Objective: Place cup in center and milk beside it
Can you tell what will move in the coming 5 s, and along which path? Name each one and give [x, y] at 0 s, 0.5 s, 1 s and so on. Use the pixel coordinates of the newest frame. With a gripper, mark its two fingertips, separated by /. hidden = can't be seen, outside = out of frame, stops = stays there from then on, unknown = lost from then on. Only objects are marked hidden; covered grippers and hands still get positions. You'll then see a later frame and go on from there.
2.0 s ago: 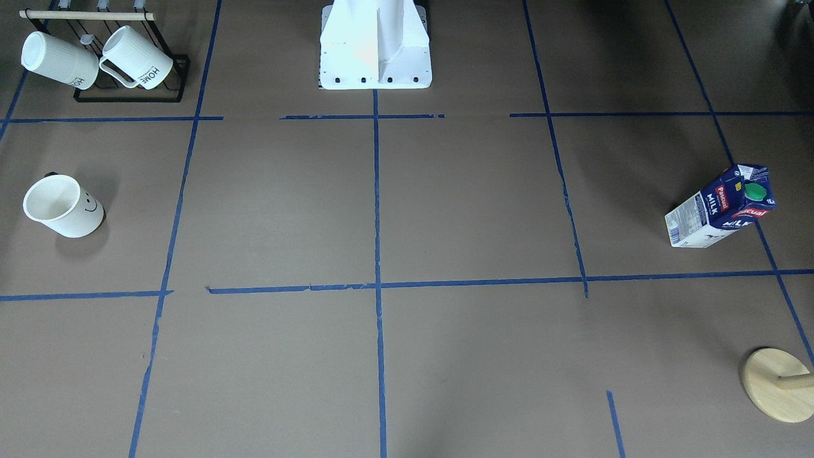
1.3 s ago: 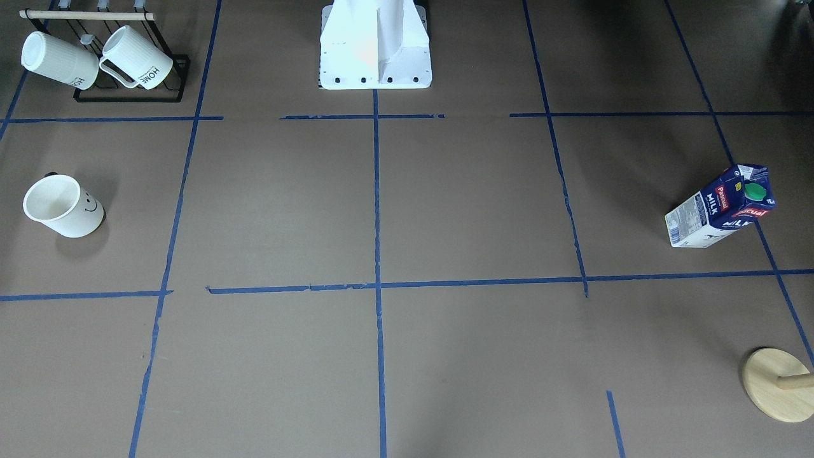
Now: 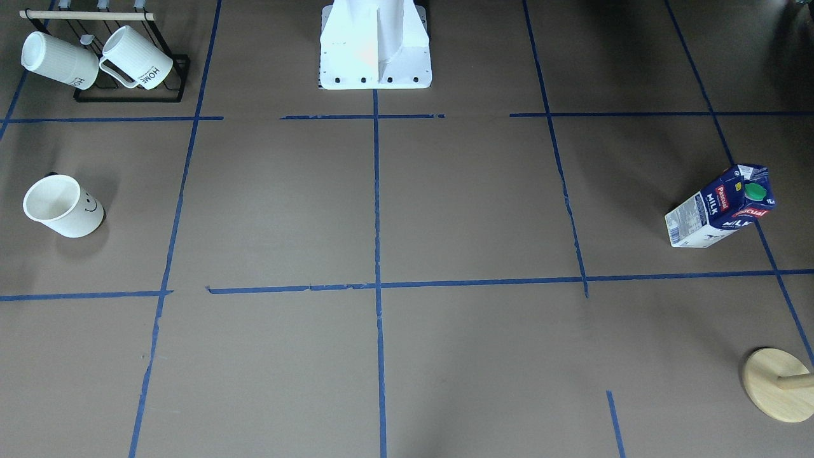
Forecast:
white cup with black handle: [64, 206] [64, 206] [76, 205] [113, 202] [173, 196] [271, 207] [329, 228] [368, 244] [361, 247] stops
blue and white milk carton: [720, 207] [720, 207] [720, 207] [720, 207] [720, 207] [720, 207] [720, 207] [720, 207] [712, 206] [671, 199] [630, 192]
robot's left gripper: outside outside outside outside outside outside outside outside/[807, 188] [780, 202]/[733, 198] [768, 205]/[721, 202] [741, 201]/[719, 199]
robot's right gripper: outside [40, 189]/outside [56, 199]/[7, 204] [56, 212]/[31, 215] [149, 197]/[146, 197] [318, 191]/[315, 191] [354, 224]/[351, 224] [355, 234]/[344, 233] [322, 234]/[276, 227] [285, 236]/[237, 230] [216, 234]/[169, 228]

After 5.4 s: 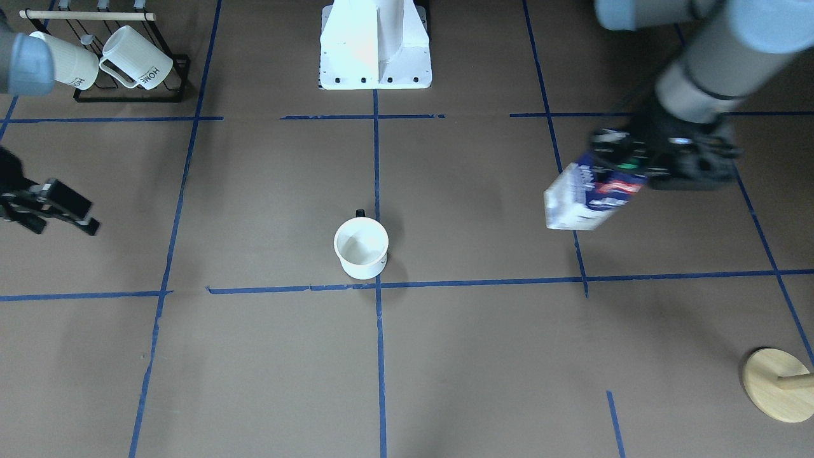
blue and white milk carton: [594, 186] [519, 201] [444, 216] [406, 224] stops
robot's left gripper: [623, 181]/[599, 180] [461, 202]/[438, 202] [422, 224]/[399, 224] [425, 223]/[389, 223] [508, 201]/[452, 194] [659, 197]/[602, 183] outside/[803, 185] outside outside outside outside
robot's right gripper: [97, 230]/[48, 229] [39, 215]/outside [34, 205]/outside [35, 204]/outside [35, 204]/outside [30, 204]/outside outside outside outside stops

